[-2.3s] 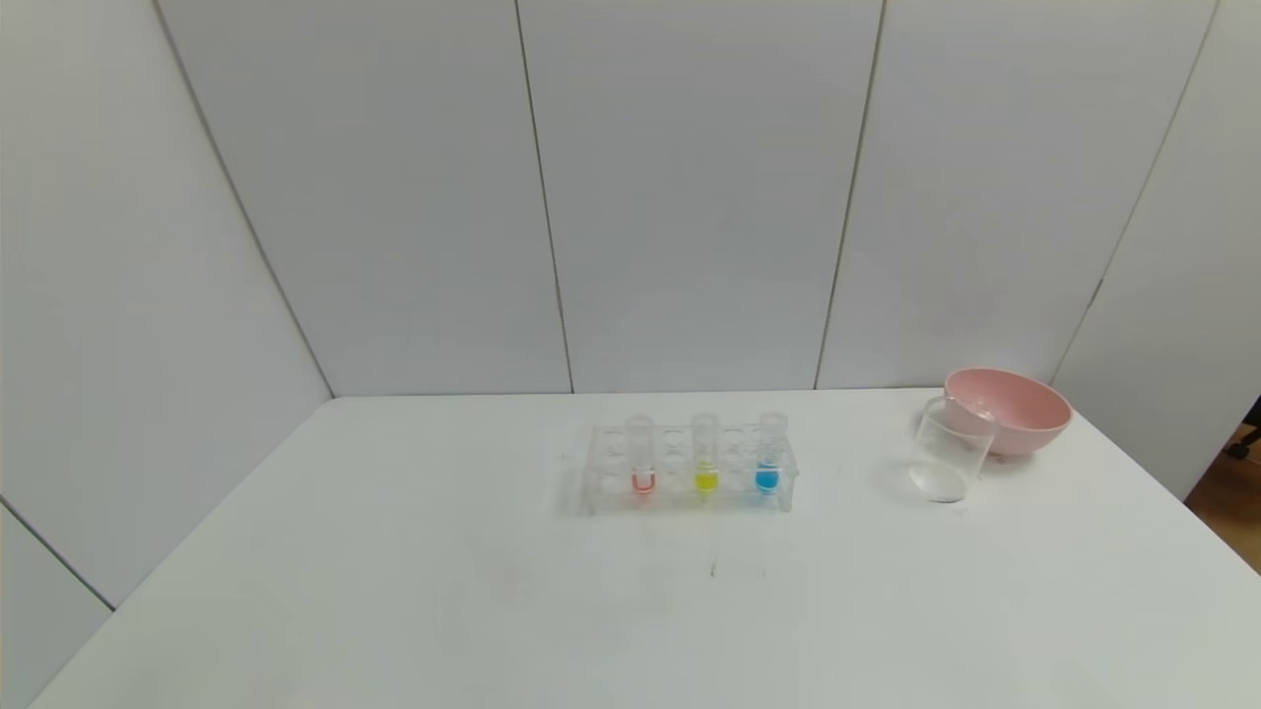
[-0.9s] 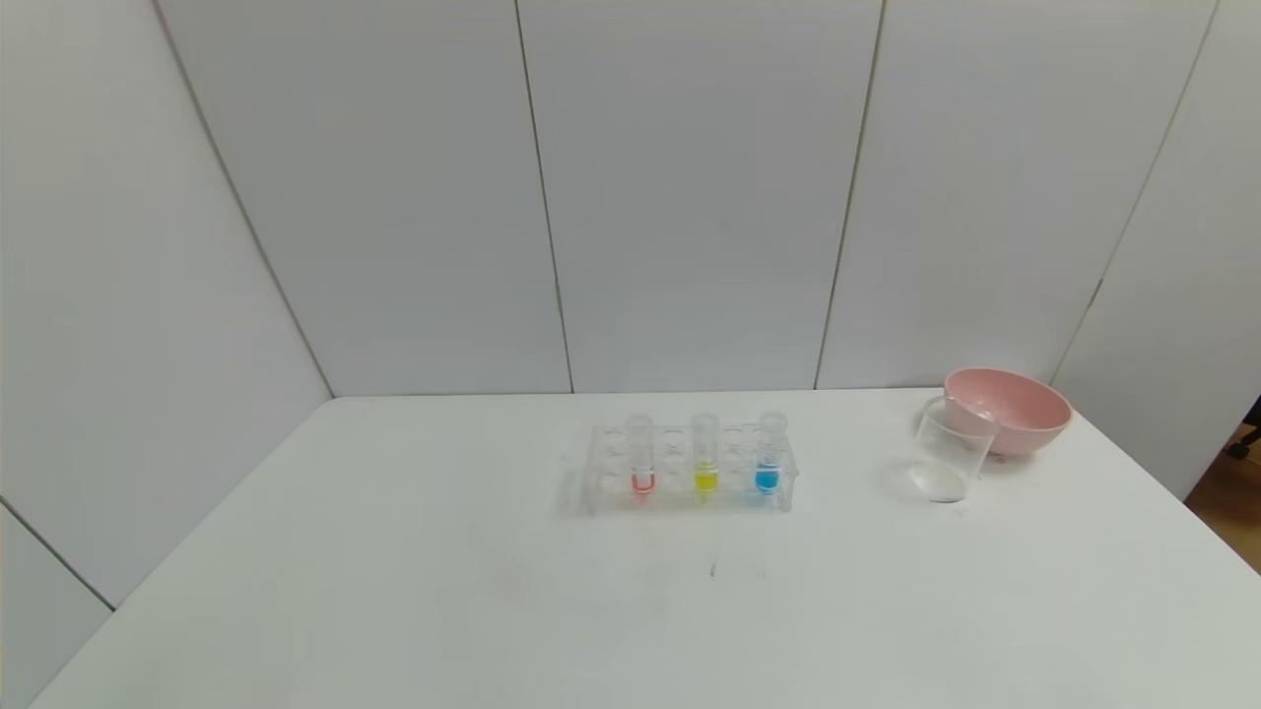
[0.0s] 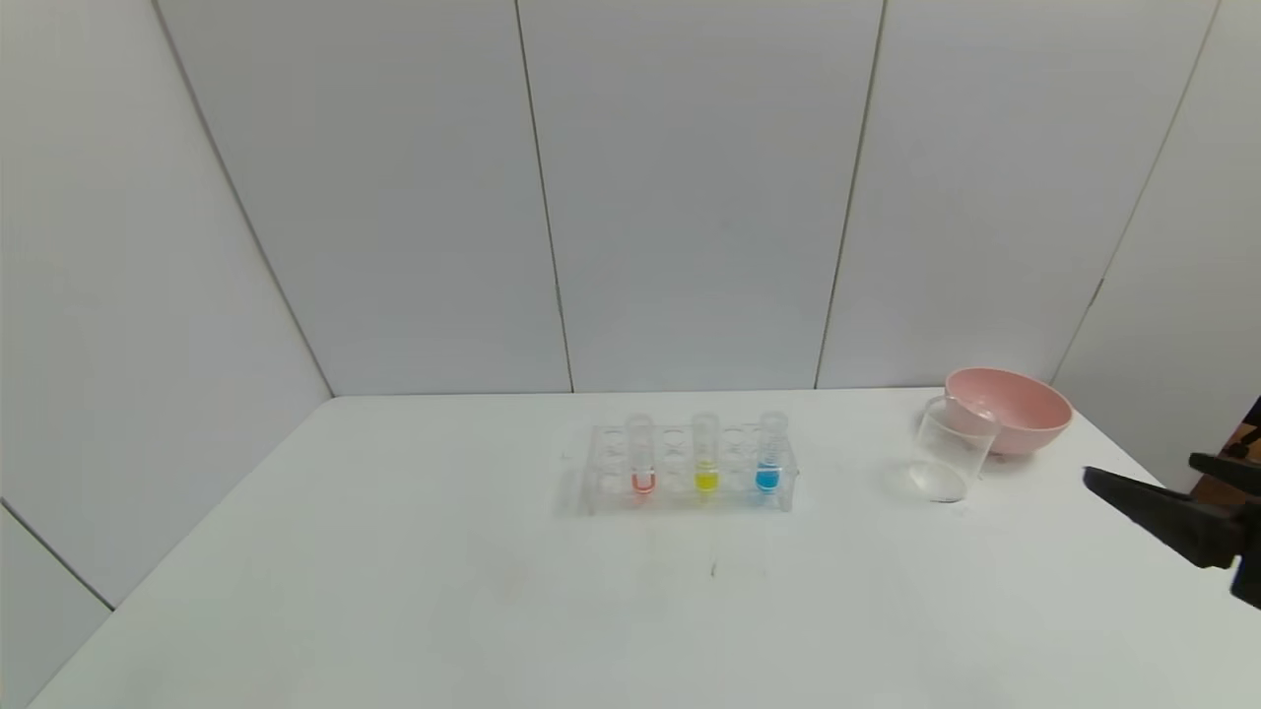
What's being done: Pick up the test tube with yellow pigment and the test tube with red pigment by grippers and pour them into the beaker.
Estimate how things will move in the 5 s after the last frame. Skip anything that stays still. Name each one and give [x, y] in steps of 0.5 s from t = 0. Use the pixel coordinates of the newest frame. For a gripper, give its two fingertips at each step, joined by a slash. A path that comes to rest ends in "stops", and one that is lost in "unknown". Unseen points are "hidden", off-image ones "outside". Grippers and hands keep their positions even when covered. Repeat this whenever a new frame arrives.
robot's right gripper: [1097, 479]/[1200, 465] [903, 516]/[1013, 489] [739, 501]/[847, 481] [635, 504]/[736, 484] [588, 500]/[685, 482] [584, 482]/[674, 470] [600, 452]/[682, 443] [602, 448]/[682, 440] [603, 443]/[683, 436] [629, 444]/[658, 441] [631, 444]/[652, 442]

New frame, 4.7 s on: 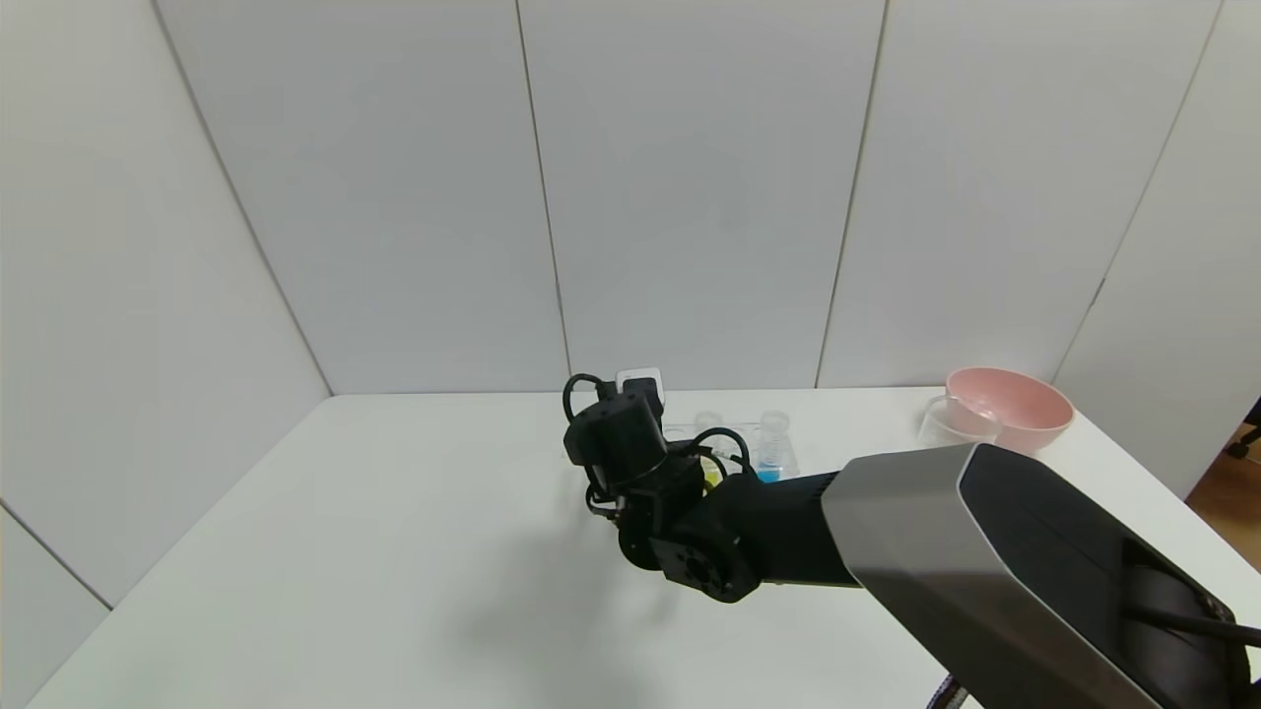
test tube with red pigment: hidden hidden hidden hidden hidden [770, 449] [865, 432] [960, 414] [1041, 404] [1087, 391] [1095, 373]
robot's right gripper: [632, 444]/[653, 442] [630, 443]/[652, 441] [635, 428]/[658, 425] [635, 387]/[659, 384] [665, 428]/[691, 422] [761, 443]/[786, 435] [868, 427]/[889, 418] [969, 407]/[985, 395] [1030, 399]/[1044, 387] [1088, 395]/[1102, 381] [1084, 377]/[1094, 362]

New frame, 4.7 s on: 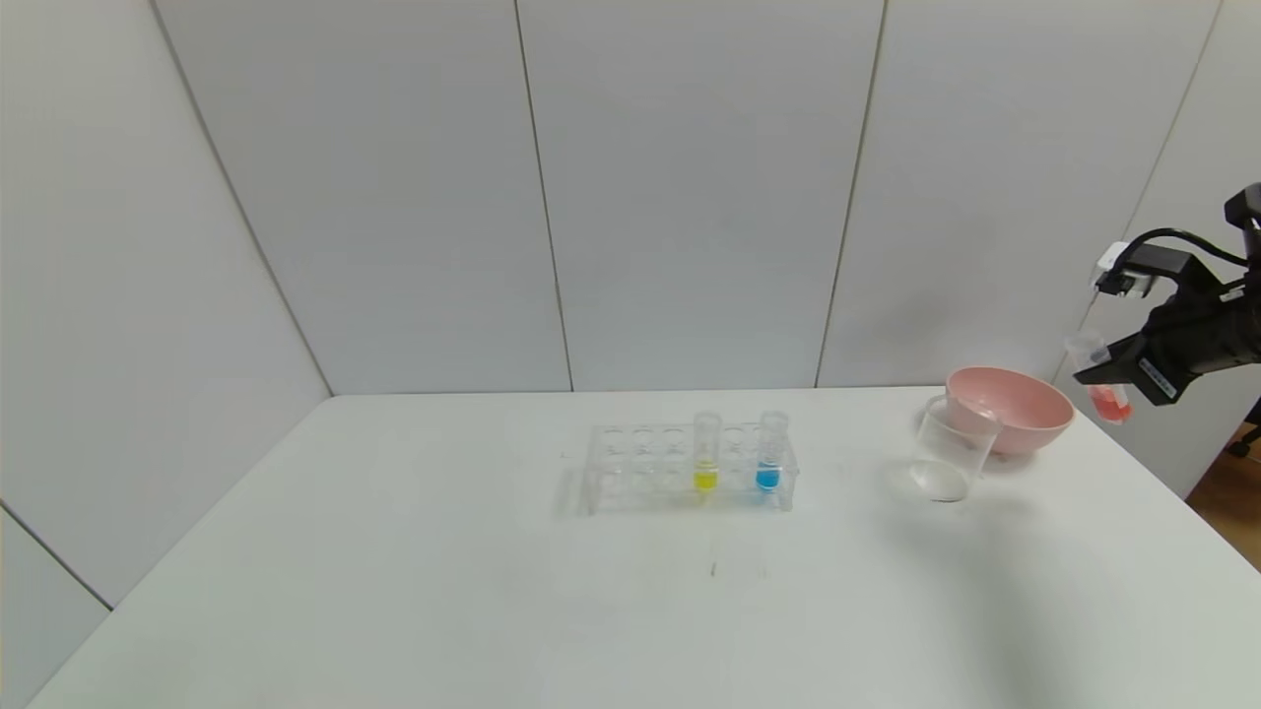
test tube with red pigment: [1099, 378] [1090, 369] [1062, 366] [1049, 387] stops
robot's right gripper: [1085, 378]/[1098, 363] [1075, 374]/[1082, 356] [1039, 370]/[1046, 351] [1034, 394]/[1038, 375] [1028, 405]/[1031, 385] [1025, 409]/[1027, 389] [1024, 408]/[1025, 387] stops

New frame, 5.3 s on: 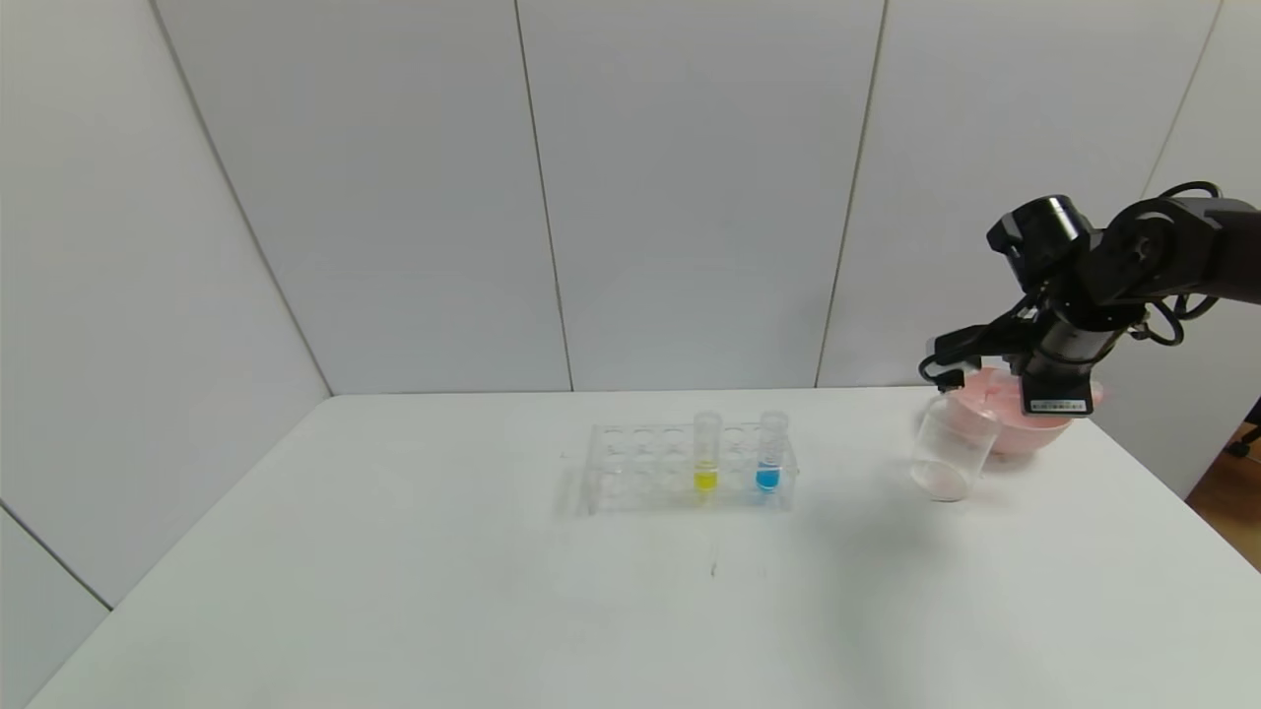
test tube with red pigment: [1044, 390] [1045, 386] [1053, 381] [1058, 374] [1064, 368] [1066, 353] [1063, 351] [1055, 355] [1090, 361] [1123, 333] [1130, 320]
robot's right gripper: [1032, 400]/[1030, 379] [1031, 400]/[1028, 378] [1044, 395]/[1039, 373] [1044, 386]/[1038, 364] [1049, 382]/[1042, 360] [1055, 368]/[1045, 346] [1052, 365]/[1043, 343] [1049, 363]/[1045, 340] [1078, 368]/[1090, 349] [1110, 328]/[1134, 321] [1117, 312]/[1143, 310]

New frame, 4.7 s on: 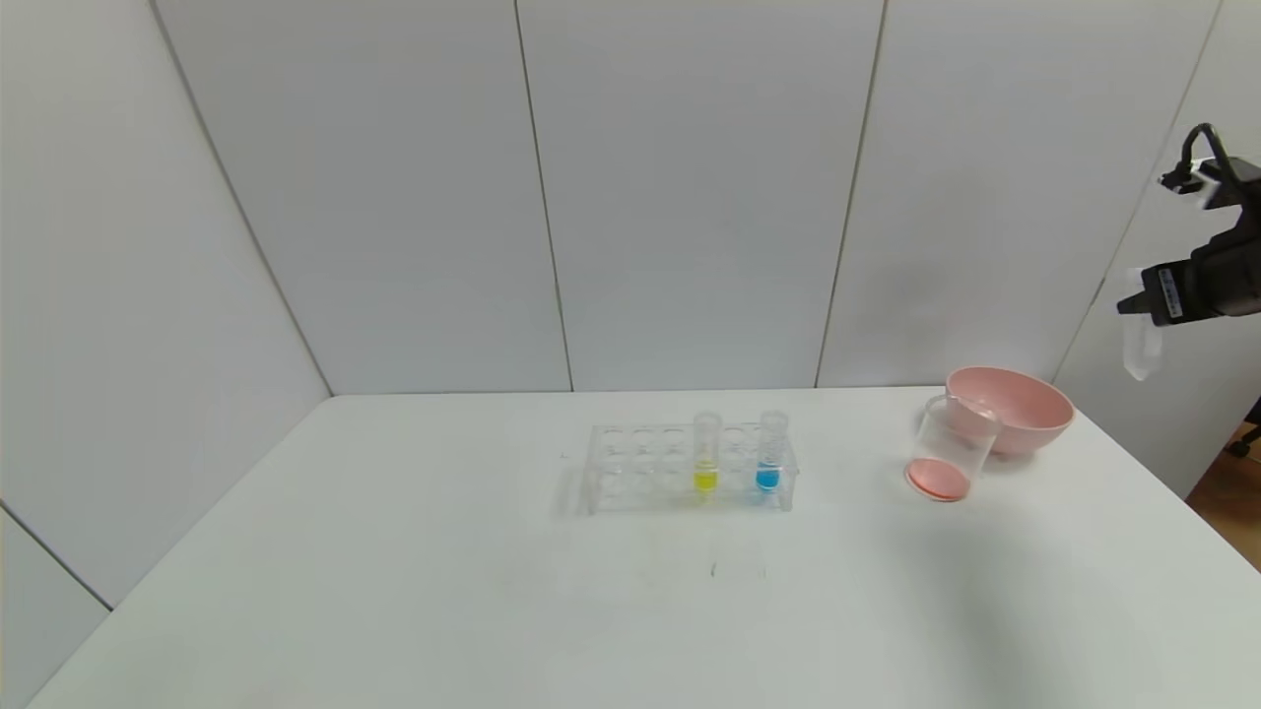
test tube with red pigment: [1141, 325] [1118, 317] [1074, 311] [1034, 344] [1018, 364] [1009, 387] [1005, 398] stops
robot's right gripper: [1123, 311]/[1149, 306] [1108, 303]/[1133, 301] [1054, 305]/[1075, 302] [1018, 336]/[1037, 334] [1010, 357]/[1028, 355] [1005, 363]/[1036, 359] [997, 360]/[1052, 354] [1006, 339]/[1075, 331] [1003, 369]/[1090, 365] [940, 432]/[1046, 419] [835, 501]/[954, 485]

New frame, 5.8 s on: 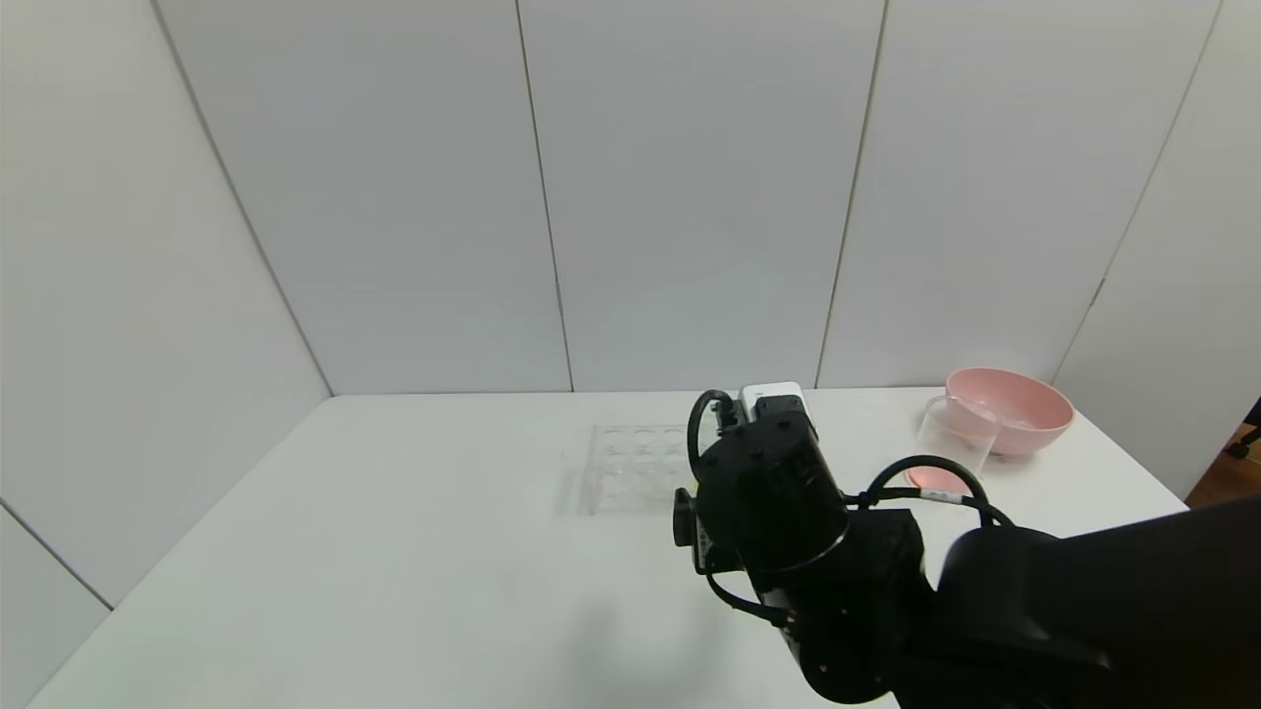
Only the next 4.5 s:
robot's right gripper: [683, 489]/[785, 480] [665, 461]/[754, 458] [659, 441]/[742, 439] [668, 435]/[747, 435] [673, 436]/[744, 435] [700, 441]/[722, 441] [701, 440]/[723, 439] [705, 437]/[727, 436] [717, 399]/[740, 399] [721, 394]/[745, 393]

